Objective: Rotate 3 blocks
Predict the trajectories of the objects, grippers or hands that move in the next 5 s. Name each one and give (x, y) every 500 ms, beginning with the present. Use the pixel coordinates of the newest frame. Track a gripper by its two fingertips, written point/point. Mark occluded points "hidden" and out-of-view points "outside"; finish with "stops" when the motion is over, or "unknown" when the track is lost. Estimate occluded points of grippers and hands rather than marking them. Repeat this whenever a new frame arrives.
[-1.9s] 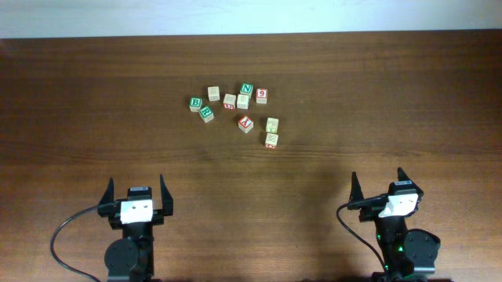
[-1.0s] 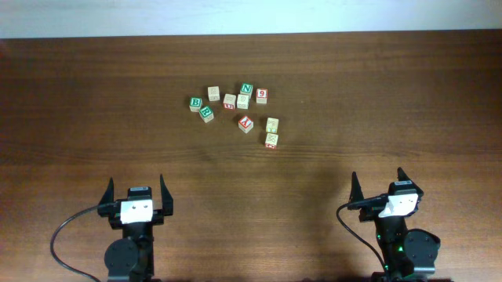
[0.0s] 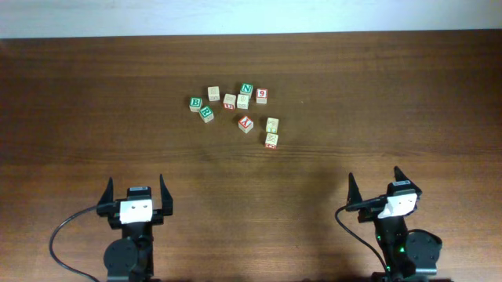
wooden block with yellow side: (272, 125) (272, 125) (272, 125) (272, 125) (272, 125) (272, 125) (272, 125) (270, 126) (269, 162) (275, 172) (275, 172)
wooden picture block with red and blue sides: (271, 141) (271, 141) (271, 141) (275, 151) (279, 160) (289, 184) (289, 185) (289, 185) (289, 185) (289, 185) hidden
robot's left gripper: (114, 178)/(159, 175) (120, 119)/(168, 128) (167, 103)/(201, 108) (146, 118)/(180, 112) (143, 117)/(179, 110) (142, 117)/(180, 110) (138, 106)/(176, 99) stops
robot's right gripper: (352, 175)/(393, 168) (338, 127)/(373, 110) (252, 122)/(275, 113) (261, 129)/(285, 132) (272, 141)/(283, 142) (283, 180)/(296, 182) (262, 103)/(282, 106) (264, 121)/(275, 124) (268, 163)/(279, 164) (268, 173)/(284, 174) (281, 193)/(286, 193)

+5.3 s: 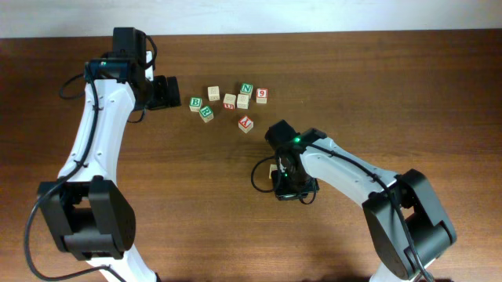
wooden block with red Y: (246, 124) (246, 124) (246, 124) (246, 124) (246, 124) (247, 127) (249, 136) (255, 155) (260, 176) (260, 176) hidden
robot's right gripper: (287, 197)/(289, 197) (292, 184)/(292, 184) (292, 169)/(292, 169) (289, 159)/(289, 159) (271, 114)/(284, 115) (232, 127)/(249, 116) (241, 127)/(248, 125) (257, 158)/(263, 158) (248, 163)/(264, 162) (243, 186)/(243, 186) (257, 183)/(257, 183)

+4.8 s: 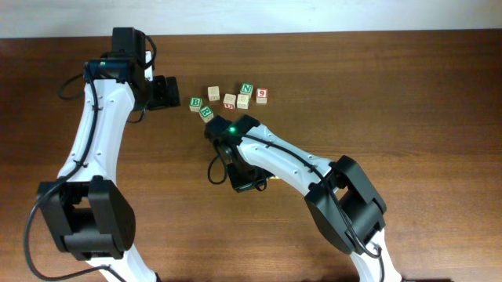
robot's left gripper: (137, 106)/(175, 99) (137, 106)/(175, 99) (137, 106)/(175, 99) (137, 106)/(175, 99) (139, 106)/(177, 98) (162, 100)/(168, 98) (218, 151)/(218, 151) (251, 170)/(251, 170) (257, 171)/(257, 171) (262, 173)/(262, 173) (262, 173)/(262, 173)
robot's right gripper: (255, 186)/(255, 186) (259, 177)/(260, 177) (257, 148)/(257, 148) (252, 167)/(253, 167) (259, 168)/(259, 168) (311, 101)/(311, 101) (311, 152)/(311, 152) (316, 168)/(316, 168) (303, 170)/(304, 170) (304, 174)/(304, 174) (297, 175)/(298, 175)

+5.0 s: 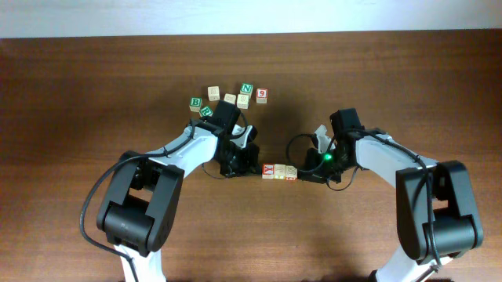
wooden block with red Y: (268, 171) (259, 170) (258, 172) (259, 184) (257, 193) (252, 192) hidden (246, 185) (245, 184) hidden hidden
wooden block with yellow side: (280, 172) (271, 168) hidden hidden hidden hidden hidden hidden hidden (268, 165) (271, 165)
wooden picture block with red and blue sides: (291, 172) (283, 168) hidden hidden hidden hidden (296, 145) hidden (296, 145) hidden hidden
robot's left gripper: (262, 173)/(262, 173) (252, 170)/(252, 170) (250, 169)/(250, 169) (247, 170)/(247, 170) (149, 127)/(168, 119) (142, 131)/(174, 116) stops
robot's right gripper: (297, 175)/(298, 175) (283, 166)/(284, 166) (272, 160)/(272, 160) (261, 166)/(262, 167) (251, 194)/(265, 194) (255, 188)/(255, 188) (251, 167)/(253, 167) (253, 199)/(254, 199) (243, 169)/(245, 168) (239, 191)/(240, 191) (251, 171)/(251, 171)

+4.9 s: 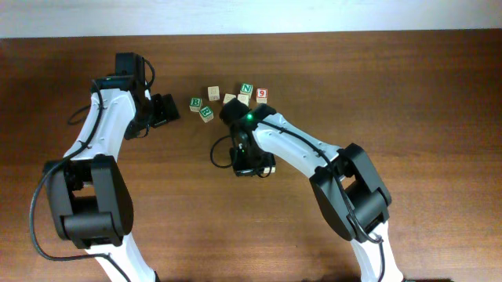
wooden picture block with red and blue sides: hidden (296, 145) (296, 145) (293, 153) (293, 160) (293, 160) (287, 161) stops
robot's right gripper: (248, 173)/(248, 173) (250, 139)/(256, 139) (294, 126)/(296, 126) (294, 143)/(294, 143) (289, 134)/(289, 134) (309, 150)/(310, 150) (293, 157)/(293, 157) (264, 134)/(269, 133) (252, 140)/(253, 140) (255, 150)/(255, 150) (256, 154)/(256, 154)

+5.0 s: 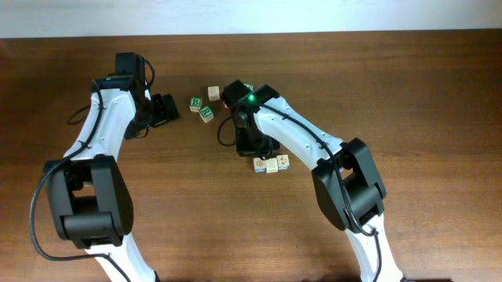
wooden block with red Y: (260, 164) (260, 166) (260, 166) (260, 166) (260, 166) (250, 167) (248, 168) (247, 167) (242, 165) (238, 165) (242, 167)
wooden block with yellow side: (271, 165) (271, 165) (271, 165) (271, 165) (271, 165) (261, 167) (259, 168) (258, 167) (253, 166) (247, 165) (247, 166)
wooden picture block with red and blue sides: (283, 162) (283, 162) (283, 162) (283, 162) (283, 162) (273, 166) (271, 167) (270, 166) (264, 165) (256, 162) (252, 162)
robot's left gripper: (141, 131)/(174, 116) (142, 131)/(174, 116) (144, 129)/(176, 115) (193, 113)/(193, 113) (226, 150)/(226, 150) (221, 148)/(221, 148) (241, 164)/(241, 164) (241, 164)/(241, 164) (237, 164)/(237, 164) (231, 163)/(231, 163) (231, 163)/(231, 163)
robot's right gripper: (256, 154)/(256, 154) (256, 154)/(256, 153) (317, 64)/(323, 64) (344, 126)/(345, 126) (298, 158)/(298, 158) (279, 167)/(279, 167) (278, 167)/(278, 167) (277, 168)/(277, 168) (271, 165)/(272, 165) (261, 161)/(261, 161) (254, 158)/(254, 158)

